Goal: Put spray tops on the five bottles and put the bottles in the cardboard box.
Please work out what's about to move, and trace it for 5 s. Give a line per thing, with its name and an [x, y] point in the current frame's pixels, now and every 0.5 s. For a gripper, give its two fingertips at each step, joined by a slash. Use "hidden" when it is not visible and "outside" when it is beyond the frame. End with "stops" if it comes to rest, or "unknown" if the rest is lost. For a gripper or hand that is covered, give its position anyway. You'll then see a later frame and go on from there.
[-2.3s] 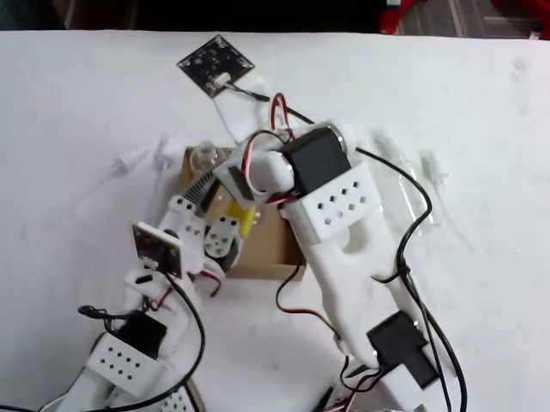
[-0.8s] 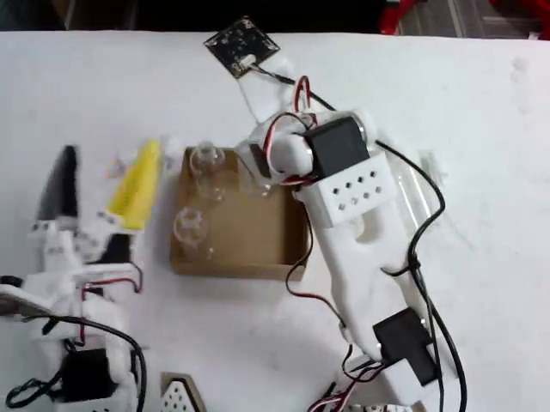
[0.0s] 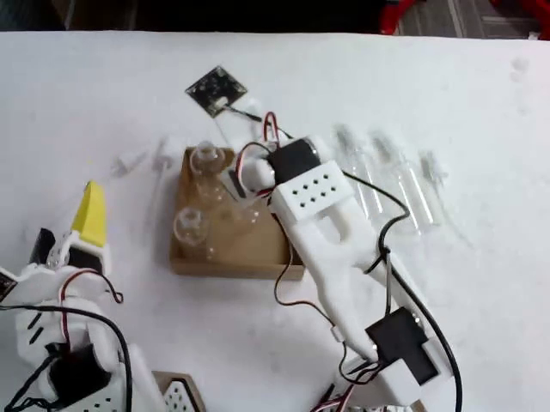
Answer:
clear plastic bottle: [246, 198] [234, 201] [237, 198] stops
left gripper: [45, 228]/[92, 180] [45, 227]/[96, 182] [45, 227]/[97, 183] [45, 227]/[97, 183] [45, 229]/[98, 184] [46, 226]/[98, 183] [46, 226]/[98, 183] [48, 224]/[102, 183] [49, 224]/[104, 183] [65, 218]/[125, 185] [76, 214]/[139, 187]
right gripper: [235, 187]/[256, 174] [223, 191]/[244, 176] [227, 188]/[247, 173] [225, 189]/[257, 170] [343, 160]/[382, 146] [430, 193]/[472, 189] [409, 238]/[452, 226] [399, 231]/[440, 217] [390, 177]/[428, 165] [364, 136]/[399, 126] [340, 145]/[373, 135]

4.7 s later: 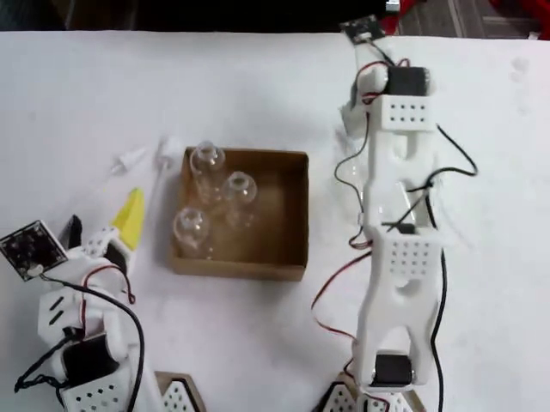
clear plastic bottle: [359, 185] [359, 185] [359, 185] [362, 185] [365, 184] [369, 180] [385, 161] [341, 172] [300, 168] [284, 157] [290, 154]
right gripper: [349, 131]/[382, 121] [333, 154]/[366, 144] [336, 159]/[368, 149] [337, 166]/[367, 154] [339, 161]/[364, 152] [344, 157]/[365, 146] [363, 115]/[385, 108] [328, 118]/[352, 112] [288, 112]/[311, 106] [272, 121]/[290, 114] [280, 118]/[298, 112]

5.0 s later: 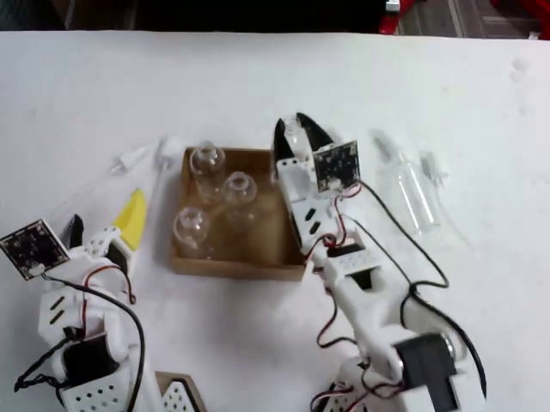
clear plastic bottle: [290, 154] [290, 161] [290, 164] [290, 167] [289, 170] stops
right gripper: [280, 118]/[298, 112] [278, 127]/[296, 121] [277, 126]/[300, 117] [275, 126]/[304, 114] [314, 129]/[350, 118] [414, 136]/[460, 135] [434, 184]/[473, 188] [433, 197]/[472, 202] [425, 179]/[464, 179] [420, 167]/[456, 165] [414, 164]/[447, 162]

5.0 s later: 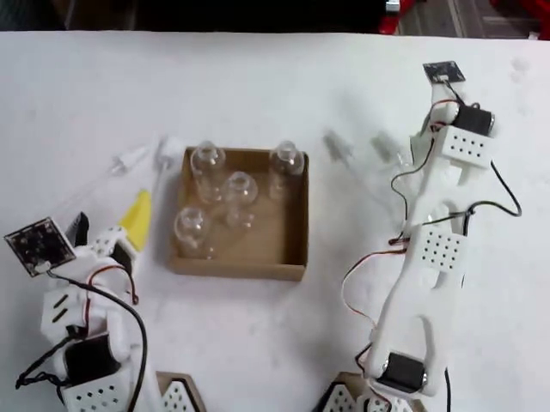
clear plastic bottle: [410, 195] [410, 195] [410, 195] [408, 195] [414, 188] [411, 181] [380, 209] [302, 197] [291, 212] [290, 222] [288, 234]
right gripper: [414, 164]/[447, 162] [422, 161]/[455, 160] [385, 155]/[417, 148] [380, 167]/[407, 158] [389, 156]/[410, 148] [383, 141]/[407, 130] [361, 172]/[386, 162] [289, 161]/[312, 147] [286, 181]/[307, 174] [285, 193]/[308, 189] [281, 213]/[302, 207]

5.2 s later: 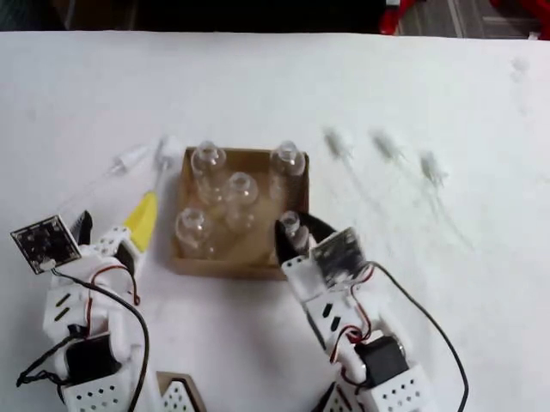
left gripper: [87, 210]/[153, 191] [87, 210]/[153, 191] [83, 208]/[147, 189] [80, 204]/[137, 186] [79, 189]/[122, 184] [89, 179]/[130, 183] [85, 168]/[119, 175] [88, 160]/[119, 164] [104, 160]/[133, 163] [116, 161]/[145, 163] [122, 162]/[145, 165]
right gripper: [278, 220]/[299, 212] [268, 235]/[286, 222] [293, 225]/[320, 209] [324, 218]/[359, 204] [368, 223]/[404, 221] [367, 222]/[403, 221] [367, 221]/[400, 220] [366, 221]/[397, 219] stops

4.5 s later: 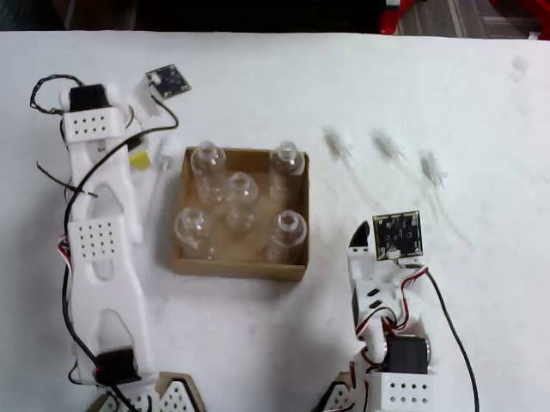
white spray top: hidden hidden hidden hidden hidden hidden [147, 75] [180, 66] [187, 76] [193, 98] [197, 121]
left gripper: [116, 161]/[145, 163] [122, 162]/[145, 165] [125, 161]/[143, 165] [105, 108]/[123, 112] [102, 119]/[124, 127] [106, 104]/[132, 110] [135, 63]/[162, 63] [169, 54]/[194, 53] [176, 64]/[200, 64] [183, 85]/[206, 86] [189, 107]/[211, 108]

